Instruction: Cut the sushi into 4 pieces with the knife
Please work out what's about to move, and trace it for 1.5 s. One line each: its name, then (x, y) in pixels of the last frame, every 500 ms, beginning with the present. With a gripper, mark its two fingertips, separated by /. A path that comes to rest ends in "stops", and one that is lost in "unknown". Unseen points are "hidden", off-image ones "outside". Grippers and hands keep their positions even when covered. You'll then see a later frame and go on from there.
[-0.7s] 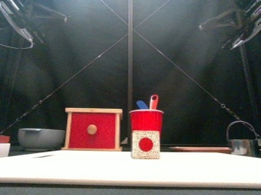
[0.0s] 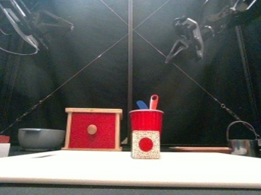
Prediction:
left gripper: (72, 28)/(48, 49) (72, 30)/(47, 50) (71, 32)/(46, 52) (71, 33)/(45, 53)
right gripper: (166, 62)/(197, 61) (155, 78)/(175, 81) (144, 90)/(149, 103) (151, 97)/(155, 107)

